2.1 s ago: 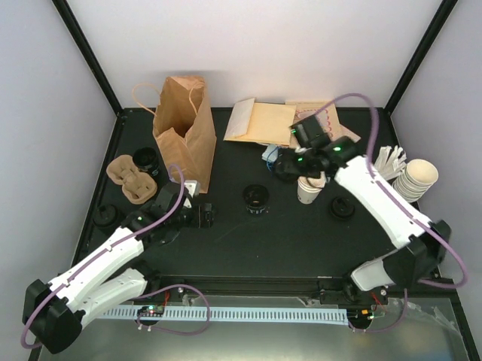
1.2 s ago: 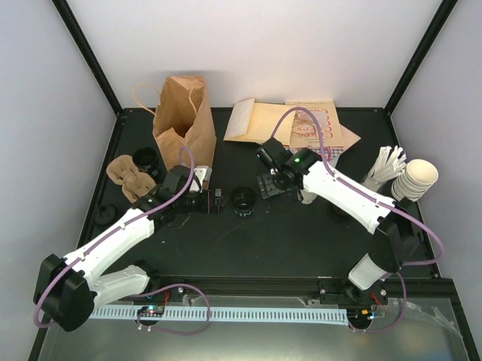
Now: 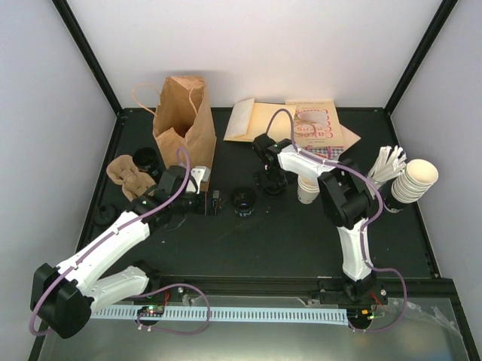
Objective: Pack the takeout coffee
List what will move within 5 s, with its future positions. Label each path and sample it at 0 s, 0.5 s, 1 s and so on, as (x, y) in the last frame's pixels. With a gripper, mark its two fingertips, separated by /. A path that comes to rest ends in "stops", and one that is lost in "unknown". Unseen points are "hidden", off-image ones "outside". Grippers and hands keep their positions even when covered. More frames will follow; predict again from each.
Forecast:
black coffee cup: (243, 202) (243, 202) (243, 202) (243, 202) (243, 202) (243, 202) (242, 203) (242, 203) (242, 203) (244, 209) (246, 214)
black cup lid: (274, 186) (274, 185) (275, 183) (265, 188) (252, 194) (243, 198) (242, 199) (242, 199) (242, 199) (244, 206) (246, 211)
robot's left gripper: (205, 197)/(228, 199) (204, 196)/(227, 199) (204, 196)/(227, 199) (207, 195)/(227, 196) (214, 199)/(224, 196) (221, 202)/(226, 200) (224, 204)/(228, 202) (224, 205)/(228, 203) (220, 205)/(224, 203) (223, 203)/(227, 201) (226, 209)/(231, 207)
robot's right gripper: (263, 188)/(286, 182) (264, 187)/(284, 183) (265, 183)/(284, 179) (256, 181)/(276, 173) (242, 200)/(261, 190) (236, 200)/(254, 189) (234, 204)/(251, 191) (234, 205)/(251, 191) (234, 206)/(251, 192) (237, 217)/(253, 203) (238, 219)/(253, 204)

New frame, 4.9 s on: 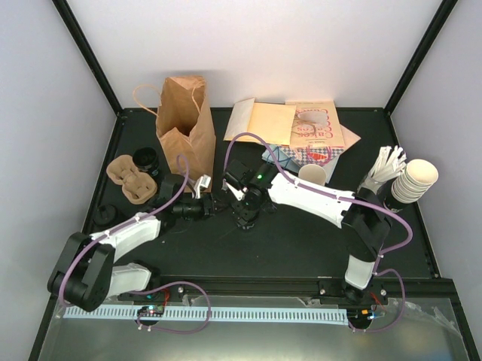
black coffee cup: (246, 214) (246, 215) (246, 215) (246, 215) (246, 217) (245, 219) (243, 221) (241, 223) stops
black cup lid: (246, 211) (246, 212) (246, 212) (246, 212) (246, 214) (245, 216) (243, 218) (241, 220) stops
robot's left gripper: (226, 208)/(230, 205) (228, 211)/(233, 208) (228, 211)/(233, 208) (227, 212)/(233, 209) (228, 212)/(234, 209) (232, 207)/(239, 202) (233, 207)/(240, 204) (229, 213)/(236, 209) (225, 218)/(230, 215) (226, 218)/(230, 216) (222, 218)/(226, 214)
robot's right gripper: (238, 219)/(253, 204) (238, 219)/(253, 205) (238, 219)/(253, 205) (238, 221)/(253, 206) (237, 222)/(253, 207) (237, 225)/(252, 209) (235, 226)/(249, 211) (233, 228)/(246, 213) (232, 230)/(245, 214) stops

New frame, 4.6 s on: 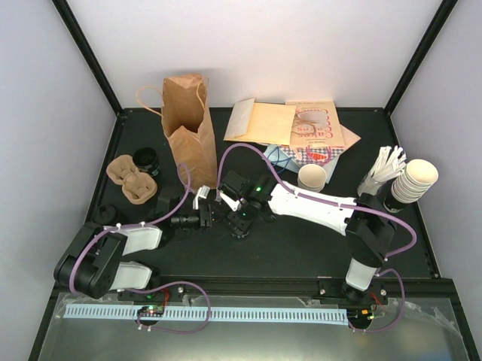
robot's left gripper: (226, 218)/(230, 215) (222, 218)/(225, 214) (218, 216)/(221, 212) (219, 217)/(223, 213) (220, 214)/(223, 212) (220, 214)/(223, 213) (220, 216)/(224, 214) (211, 216)/(221, 213) (217, 223)/(227, 218) (216, 221)/(227, 217) (220, 214)/(231, 210)

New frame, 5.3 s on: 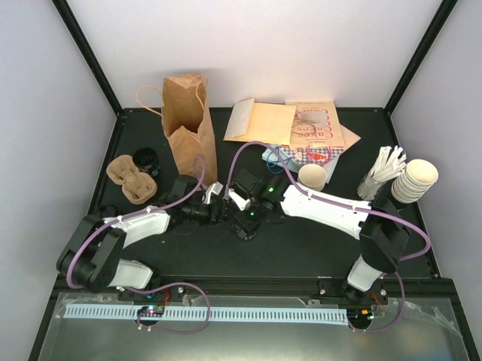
robot's left gripper: (229, 219)/(240, 215) (232, 216)/(245, 212) (224, 211)/(241, 209) (231, 207)/(253, 219) (234, 210)/(257, 226) (236, 212)/(255, 226) (238, 213)/(255, 226) (239, 214)/(257, 227) (239, 213)/(260, 228) (232, 194)/(258, 208) (151, 155)/(183, 155)
robot's right gripper: (232, 231)/(251, 212) (232, 225)/(252, 205) (246, 210)/(268, 195) (270, 199)/(290, 195) (275, 202)/(295, 199) (272, 203)/(291, 201) (266, 220)/(281, 219) (261, 221)/(274, 220) (261, 219)/(274, 218) (258, 209)/(275, 202) (242, 231)/(263, 215)

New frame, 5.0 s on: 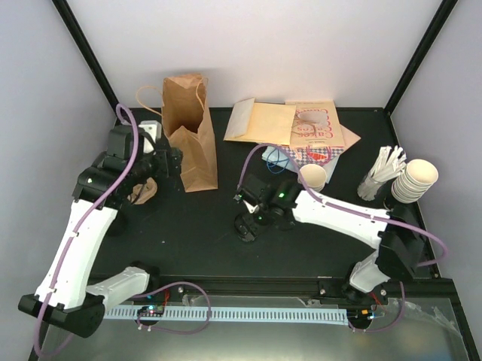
brown paper bag: (190, 132) (190, 132) (190, 132) (190, 132) (190, 132) (192, 132) (201, 141) (219, 168) (235, 194) (237, 210) (239, 216)
black coffee cup: (246, 227) (247, 226) (247, 224) (254, 212) (268, 192) (278, 181) (276, 173) (270, 170) (262, 177) (248, 231) (253, 224)
black cup lid: (246, 224) (247, 223) (247, 221) (254, 210) (268, 190) (278, 179) (278, 172) (276, 170) (271, 178) (252, 233) hidden
robot's left gripper: (150, 155)/(182, 155) (136, 158)/(168, 155) (135, 160)/(167, 157) (135, 156)/(163, 148) (144, 126)/(169, 115) (159, 118)/(181, 111) (180, 117)/(180, 117) (207, 140)/(207, 141) (211, 160)/(212, 160) (217, 170)/(217, 171) (221, 179)/(221, 180)
robot's right gripper: (242, 231)/(263, 215) (239, 228)/(260, 213) (240, 227)/(257, 215) (243, 217)/(261, 205) (260, 194)/(279, 183) (273, 187)/(294, 177) (276, 173)/(298, 161) (290, 161)/(314, 148) (265, 194)/(279, 173) (252, 250)/(259, 226) (250, 241)/(258, 219)

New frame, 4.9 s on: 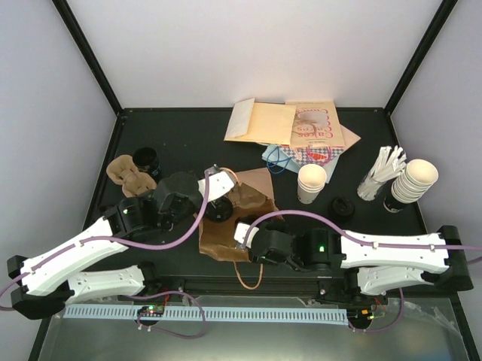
brown paper bag: (239, 216) (244, 217) (248, 221) (248, 228) (247, 226) (246, 221) (242, 217) (243, 221) (246, 222) (247, 224) (248, 227)
black coffee cup: (252, 226) (259, 217) (261, 215) hidden hidden hidden hidden hidden hidden hidden hidden
robot's left gripper: (219, 177)/(219, 177) (230, 188)/(230, 189) (227, 181)/(237, 196) (182, 147)/(208, 172) (197, 146)/(219, 149) (224, 155)/(239, 154) (238, 163)/(249, 160) (241, 168)/(250, 165) (243, 173)/(252, 170) (245, 185)/(253, 181) (244, 185)/(253, 182)
robot's right gripper: (249, 245)/(256, 222) (254, 229)/(264, 209) (256, 234)/(267, 215) (258, 236)/(268, 216) (259, 236)/(265, 215) (261, 230)/(263, 210) (257, 224)/(259, 204) (250, 214)/(253, 194) (253, 218)/(252, 200) (251, 222)/(248, 205) (258, 225)/(257, 206)

